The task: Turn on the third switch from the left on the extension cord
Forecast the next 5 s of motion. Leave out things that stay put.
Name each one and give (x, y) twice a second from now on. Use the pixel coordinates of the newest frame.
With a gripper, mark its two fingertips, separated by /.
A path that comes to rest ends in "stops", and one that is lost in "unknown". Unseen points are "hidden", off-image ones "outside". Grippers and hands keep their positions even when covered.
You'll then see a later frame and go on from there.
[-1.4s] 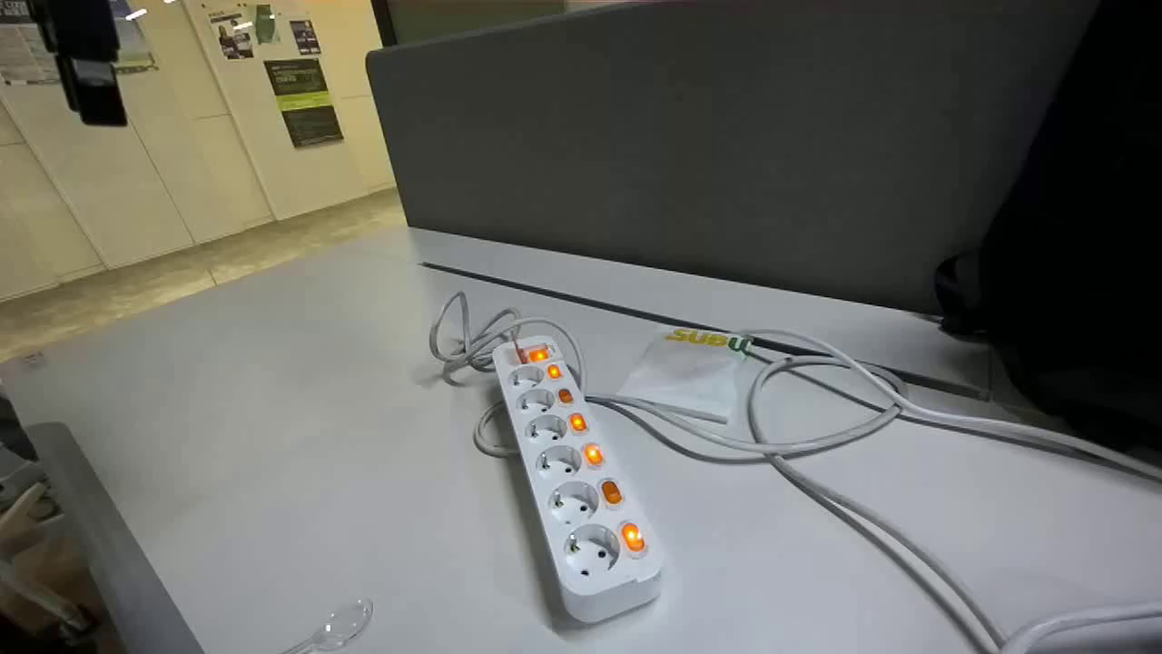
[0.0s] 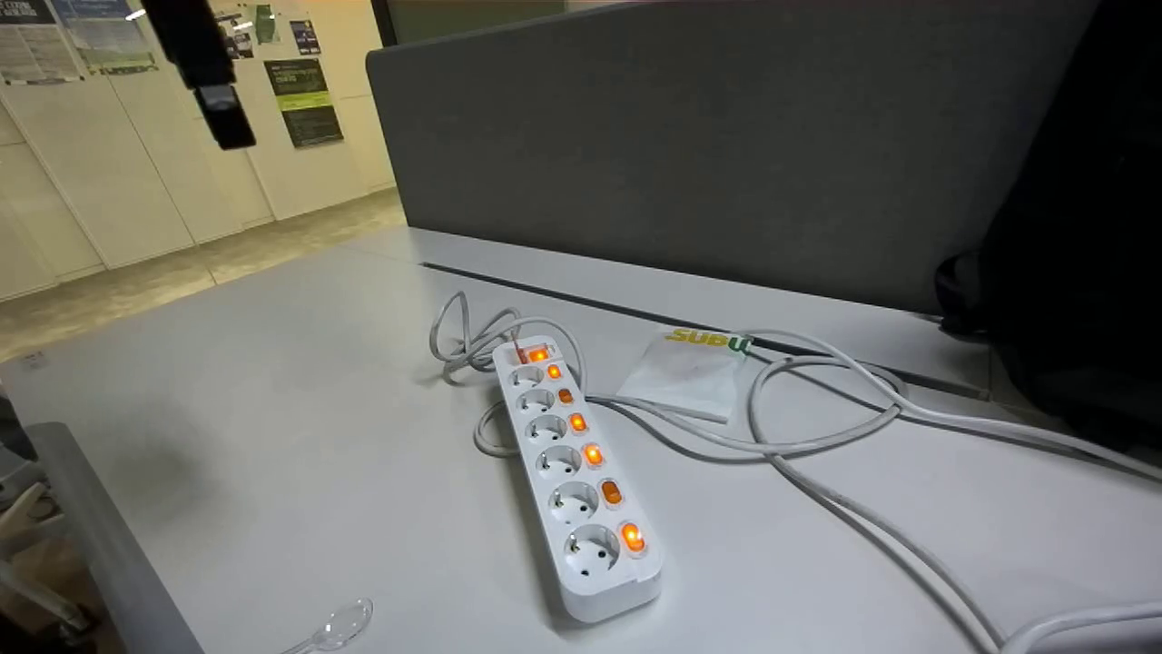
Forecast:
black robot gripper: (238, 147)/(234, 143) (304, 168)/(300, 165) (369, 190)/(366, 186) (408, 213)/(404, 210) (439, 248)/(435, 244) (485, 280)/(481, 277) (516, 301)/(512, 297) (529, 296)/(524, 292) (544, 315)/(539, 310) (559, 334)/(554, 329) (572, 354)/(567, 349)

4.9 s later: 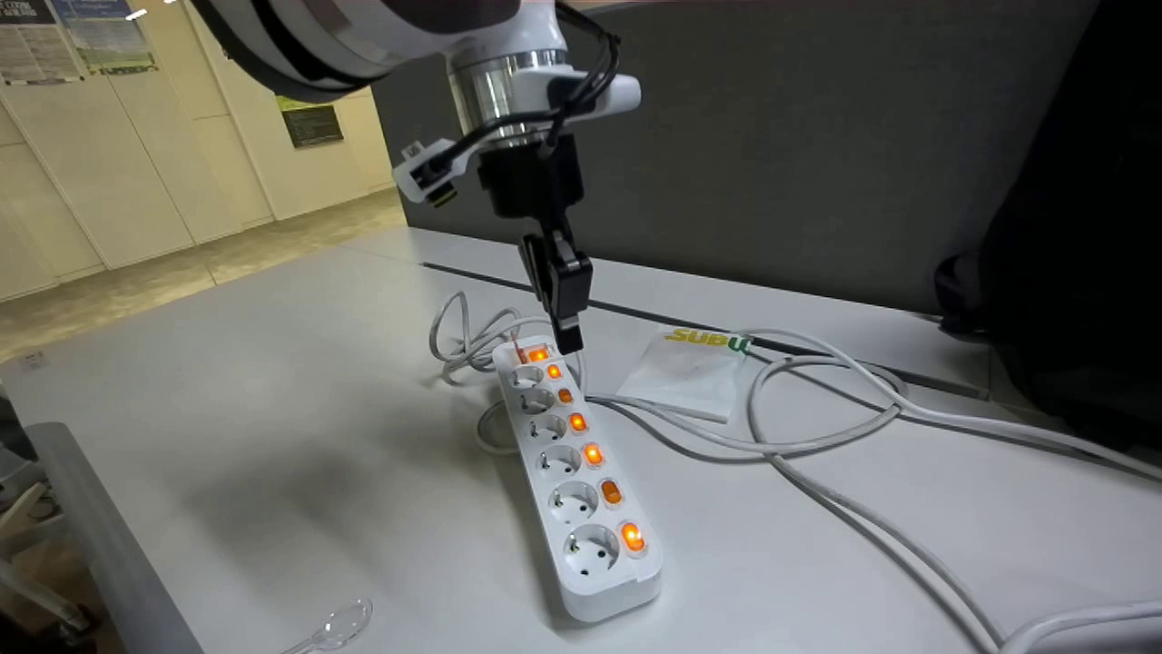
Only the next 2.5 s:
black robot gripper: (572, 351)/(566, 345) (573, 378)/(569, 371) (574, 396)/(570, 389) stops

